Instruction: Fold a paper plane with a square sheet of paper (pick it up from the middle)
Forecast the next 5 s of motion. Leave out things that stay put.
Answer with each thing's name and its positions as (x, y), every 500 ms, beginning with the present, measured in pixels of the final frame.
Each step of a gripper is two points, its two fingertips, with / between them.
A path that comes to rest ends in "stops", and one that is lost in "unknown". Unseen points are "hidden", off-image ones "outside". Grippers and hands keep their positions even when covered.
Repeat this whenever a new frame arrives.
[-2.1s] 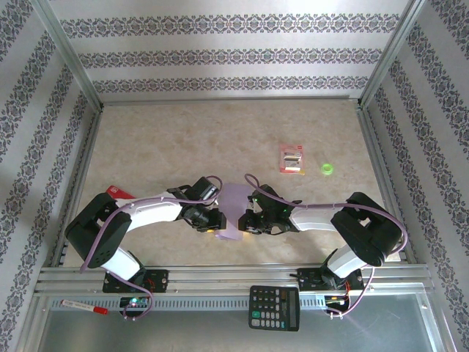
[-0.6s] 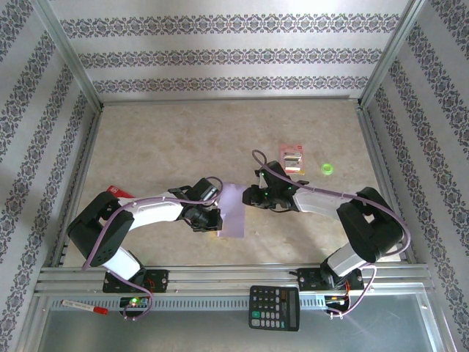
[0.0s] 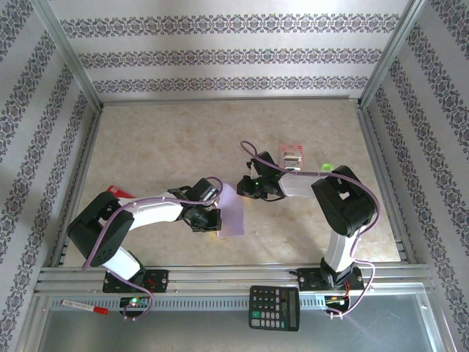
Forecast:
robot's left gripper: (218, 230)/(219, 230) (216, 229)/(223, 228) (223, 205)/(226, 205) (224, 197)/(225, 197) (222, 201)/(223, 200) (222, 201)/(223, 201) (223, 201)/(223, 201) (215, 194)/(224, 191) (216, 193)/(224, 193) (221, 195)/(222, 194) (221, 195)/(222, 194)
robot's right gripper: (239, 192)/(241, 192) (239, 192)/(241, 193) (239, 193)/(241, 193) (239, 193)/(241, 193) (239, 193)/(241, 193) (238, 193)/(241, 193) (236, 198)/(238, 198) (239, 203)/(240, 204) (238, 203)/(240, 203) (248, 195)/(251, 196) (243, 195)/(246, 195)

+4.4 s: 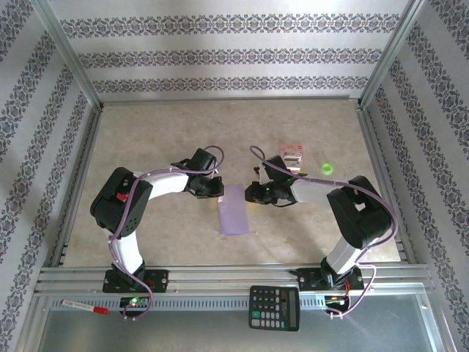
robot's left gripper: (221, 194)/(222, 194) (221, 195)/(222, 194) (222, 195)/(222, 194) (219, 194)/(225, 193) (226, 192)/(229, 192) (221, 193)/(224, 193) (223, 215)/(225, 215) (224, 218)/(227, 218) (218, 229)/(221, 229) (221, 235)/(223, 235) (224, 229)/(225, 229)

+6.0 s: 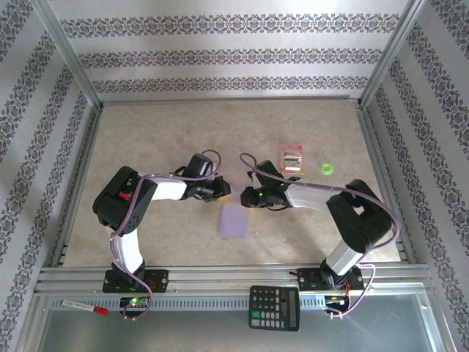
robot's left gripper: (229, 194)/(231, 193) (223, 189)/(226, 187) (226, 186)/(230, 185) (229, 190)/(234, 189) (233, 208)/(235, 207) (230, 211)/(232, 211) (226, 220)/(227, 220) (223, 227)/(225, 226) (225, 222)/(226, 222) (231, 218)/(231, 218) (228, 221)/(228, 221)
robot's right gripper: (243, 201)/(247, 201) (246, 202)/(247, 202) (248, 202)/(249, 202) (252, 204)/(254, 204) (246, 199)/(249, 199) (248, 202)/(250, 202) (249, 202)/(250, 202) (249, 202)/(250, 202) (246, 201)/(248, 201) (243, 195)/(245, 195) (231, 197)/(233, 197)

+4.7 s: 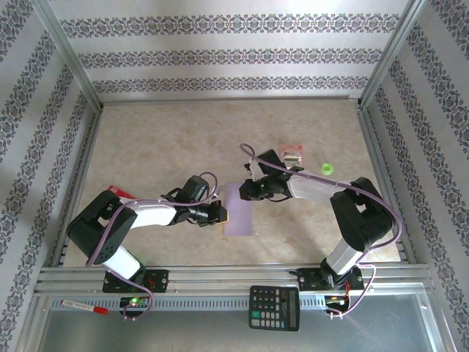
robot's left gripper: (228, 219)/(228, 219) (227, 222)/(227, 221) (227, 222)/(227, 222) (226, 225)/(226, 225) (227, 223)/(227, 223) (221, 223)/(226, 222) (214, 210)/(218, 209) (228, 205)/(229, 205) (230, 211)/(231, 211) (231, 225)/(231, 225) (231, 238)/(231, 238)
robot's right gripper: (240, 196)/(242, 196) (227, 198)/(229, 198) (223, 202)/(224, 202) (223, 193)/(223, 193) (227, 170)/(228, 170) (225, 182)/(226, 182) (219, 191)/(220, 192) (229, 190)/(229, 190) stops

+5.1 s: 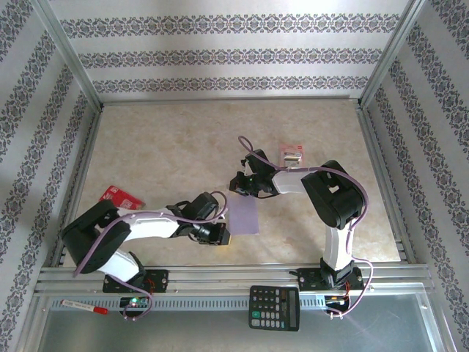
robot's left gripper: (228, 242)/(230, 242) (230, 207)/(233, 206) (236, 205)/(236, 205) stops
robot's right gripper: (231, 189)/(231, 189) (249, 182)/(254, 183) (257, 224)/(265, 225) (255, 226)/(263, 228) (256, 225)/(262, 228) (254, 225)/(260, 228) (255, 226)/(259, 228) stops

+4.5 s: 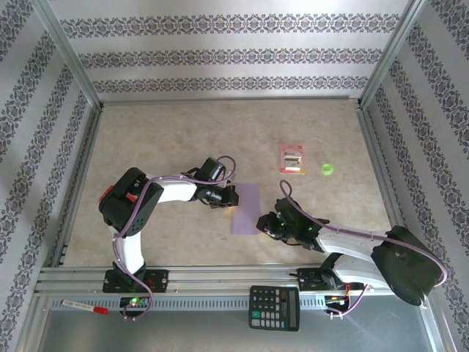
purple sheet of paper: (245, 209) (245, 209) (245, 209) (246, 207) (246, 207) (245, 208) (245, 209) (247, 214) (249, 218) stops
robot's left gripper: (238, 204)/(238, 204) (238, 204)/(238, 204) (238, 204)/(238, 204) (233, 203)/(238, 203) (238, 222)/(248, 234) (248, 219)/(254, 228) (251, 222)/(252, 222) (253, 229)/(253, 229) (252, 227)/(252, 227) (246, 219)/(246, 219) (241, 221)/(241, 221)
robot's right gripper: (257, 225)/(261, 227) (258, 225)/(260, 226) (256, 212)/(258, 213) (255, 207)/(255, 207) (254, 207)/(254, 207) (253, 207)/(253, 207) (254, 207)/(256, 209) (256, 191)/(259, 193) (253, 199)/(254, 200) stops

